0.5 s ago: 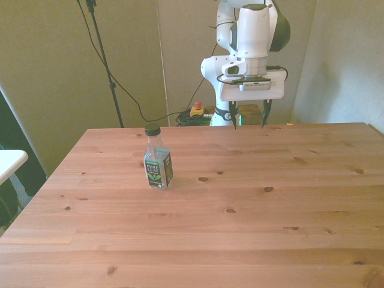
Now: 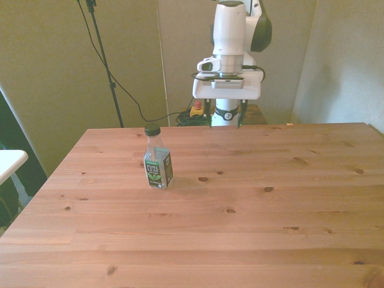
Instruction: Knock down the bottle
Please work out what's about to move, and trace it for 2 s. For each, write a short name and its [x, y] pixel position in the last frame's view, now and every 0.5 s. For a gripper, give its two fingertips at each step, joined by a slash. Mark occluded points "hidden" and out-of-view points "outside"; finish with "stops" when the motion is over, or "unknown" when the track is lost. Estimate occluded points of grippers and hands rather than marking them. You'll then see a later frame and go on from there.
robot gripper with black fingers: [211, 127]/[238, 128] [171, 127]/[198, 129] [166, 130]/[184, 131] [161, 133]/[169, 134] [158, 134]/[161, 135]

